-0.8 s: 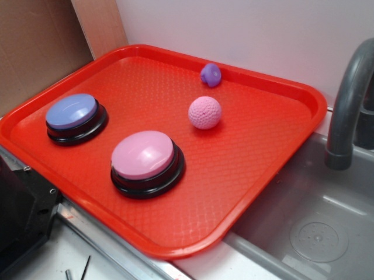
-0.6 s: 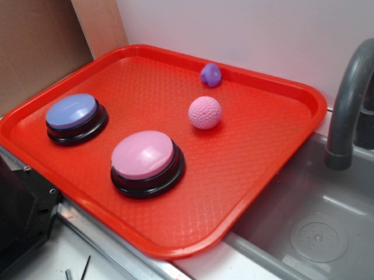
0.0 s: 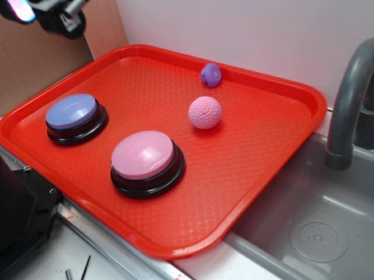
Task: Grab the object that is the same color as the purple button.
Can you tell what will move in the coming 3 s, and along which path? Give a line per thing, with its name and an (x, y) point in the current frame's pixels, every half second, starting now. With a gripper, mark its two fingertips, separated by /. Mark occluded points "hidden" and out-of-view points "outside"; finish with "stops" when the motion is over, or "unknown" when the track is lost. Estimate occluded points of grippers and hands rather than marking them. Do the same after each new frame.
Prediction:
small purple toy: (211, 75) (211, 75) (211, 75) (211, 75) (211, 75) (192, 57) (162, 29)
robot's right gripper: (33, 18)/(71, 28) (99, 46)/(141, 54) (159, 59)/(198, 68) (182, 68)/(218, 77) (190, 76)/(220, 84) (184, 81)/(203, 87) (151, 35)/(167, 38)

